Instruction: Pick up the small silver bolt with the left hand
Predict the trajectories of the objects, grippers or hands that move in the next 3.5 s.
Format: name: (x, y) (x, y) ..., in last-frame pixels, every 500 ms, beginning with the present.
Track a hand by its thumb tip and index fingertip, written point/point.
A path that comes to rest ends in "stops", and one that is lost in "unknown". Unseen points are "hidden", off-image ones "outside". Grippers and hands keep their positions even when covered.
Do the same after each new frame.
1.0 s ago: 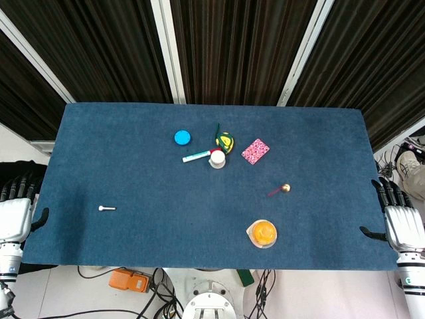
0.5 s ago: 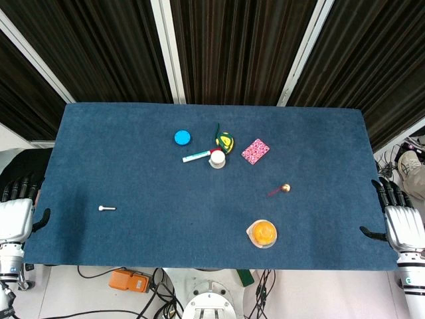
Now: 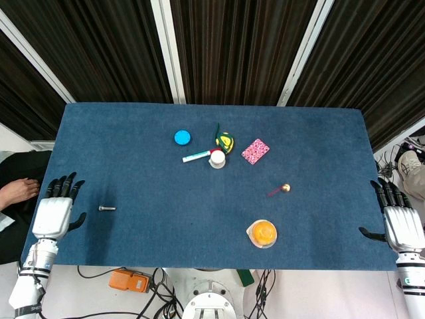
small silver bolt: (107, 209) (107, 209) (107, 209) (107, 209) (107, 209) (107, 209) (109, 205) (115, 195)
left robot hand: (84, 213)/(84, 181) (109, 212)/(112, 191) (106, 213)/(108, 198) (105, 212)/(106, 201) (105, 212)/(105, 203) (105, 211)/(105, 205) (106, 208)/(106, 203) (112, 197)/(112, 192)
human hand: (28, 178)/(38, 181) (8, 168)/(15, 176) outside outside outside outside outside (33, 189)/(42, 191)

